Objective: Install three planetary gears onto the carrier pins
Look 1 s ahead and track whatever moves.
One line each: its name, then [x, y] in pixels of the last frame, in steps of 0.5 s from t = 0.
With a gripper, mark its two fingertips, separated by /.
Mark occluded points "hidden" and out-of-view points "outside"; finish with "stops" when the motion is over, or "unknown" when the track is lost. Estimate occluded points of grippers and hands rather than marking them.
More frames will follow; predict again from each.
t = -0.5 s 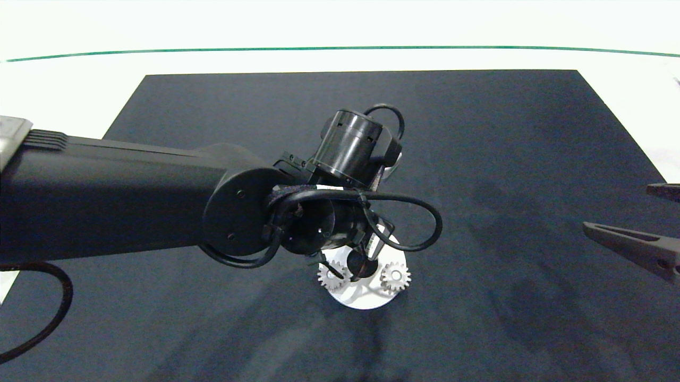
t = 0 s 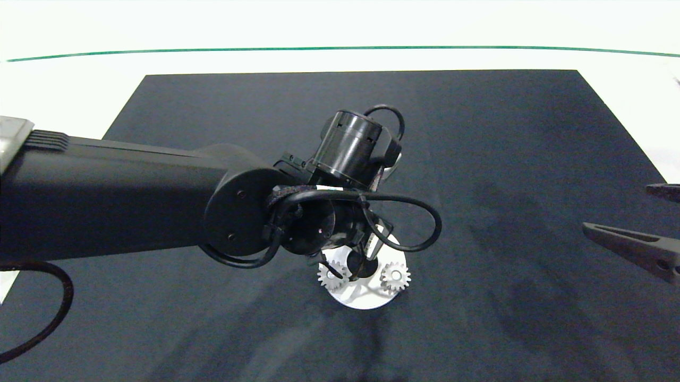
robot's left gripper: [362, 219]/[367, 222] [361, 220]/[365, 223] [342, 206]/[390, 241]

